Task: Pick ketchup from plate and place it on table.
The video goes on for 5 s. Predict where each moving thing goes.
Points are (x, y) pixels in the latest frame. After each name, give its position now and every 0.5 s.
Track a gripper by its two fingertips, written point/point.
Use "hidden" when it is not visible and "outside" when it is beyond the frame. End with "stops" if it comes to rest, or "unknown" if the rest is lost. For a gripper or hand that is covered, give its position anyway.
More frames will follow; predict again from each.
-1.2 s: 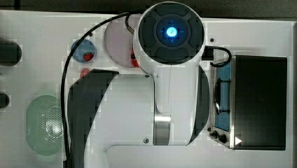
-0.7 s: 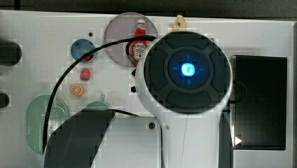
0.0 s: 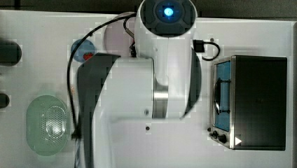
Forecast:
red ketchup bottle: hidden hidden hidden hidden (140, 45) (138, 41) hidden hidden (154, 36) (163, 75) (161, 88)
gripper: (164, 78)/(142, 60) (158, 65)/(136, 55) (155, 50)/(133, 46) (152, 54)/(132, 52) (151, 57)/(133, 55) (147, 52)/(134, 51) (148, 48)/(134, 47) (152, 44)/(135, 41) (161, 57)/(143, 52) (169, 94)/(153, 87) (167, 102)/(152, 95)

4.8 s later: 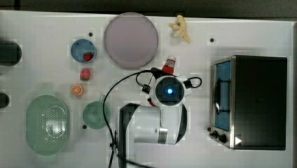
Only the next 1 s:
red ketchup bottle: (163, 84) (160, 89) (158, 90)
gripper: (168, 98)/(153, 92) (166, 103)/(148, 96) (170, 96)/(151, 85)

